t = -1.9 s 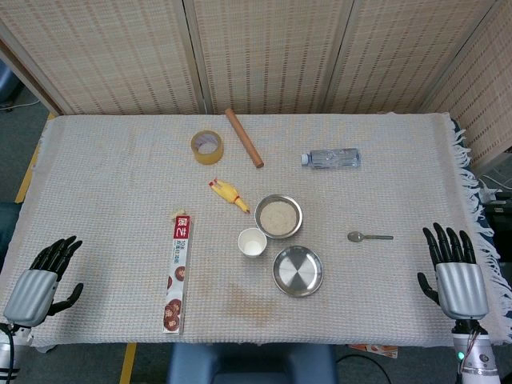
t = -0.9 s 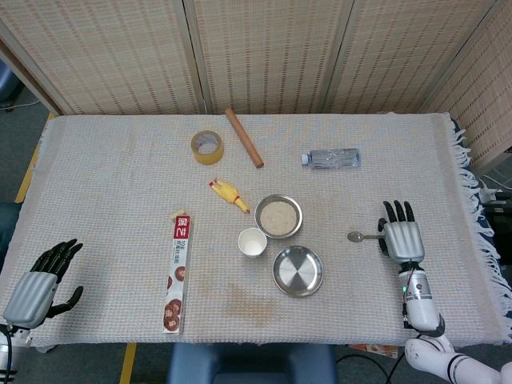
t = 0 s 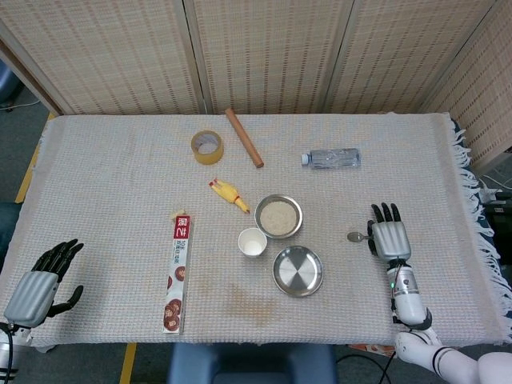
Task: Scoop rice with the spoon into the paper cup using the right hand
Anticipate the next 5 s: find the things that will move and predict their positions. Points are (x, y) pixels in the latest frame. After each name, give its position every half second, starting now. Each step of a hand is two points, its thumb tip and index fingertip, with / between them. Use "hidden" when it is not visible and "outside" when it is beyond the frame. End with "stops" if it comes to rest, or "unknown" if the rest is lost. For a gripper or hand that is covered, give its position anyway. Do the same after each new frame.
metal spoon: (369, 237) (369, 238) (367, 238) (367, 237) (366, 235) (363, 231) (347, 214) (322, 200) (301, 198) (294, 202) (291, 209)
right robot hand: (371, 237)/(370, 230) (370, 238)/(369, 232) (368, 238)/(367, 231) (367, 236)/(367, 231) (367, 235)/(366, 229) (364, 231)/(363, 225) (349, 216)/(347, 208) (319, 204)/(316, 195) (297, 203)/(297, 193) (292, 207)/(295, 198) (286, 213)/(285, 204)

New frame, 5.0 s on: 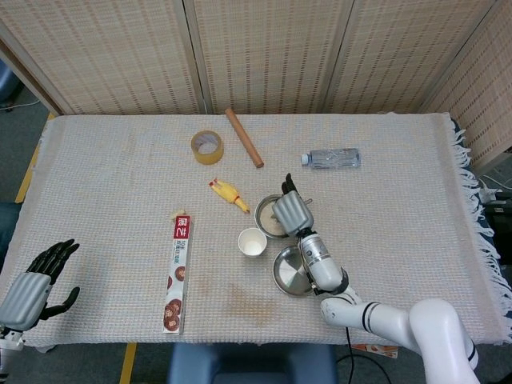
metal spoon: (291, 209) (288, 214) (297, 208) (296, 210) (274, 218) (266, 228) (258, 231) (259, 230) (268, 236) (290, 259) (299, 271)
right robot hand: (286, 213)/(285, 204) (284, 216)/(282, 207) (295, 210)/(293, 201) (295, 212)/(292, 202) (275, 220)/(270, 209) (265, 230)/(259, 220) (261, 234)/(256, 226) (263, 233)/(257, 226) (267, 239)/(262, 232) (291, 260)/(287, 250) (302, 270)/(296, 258)

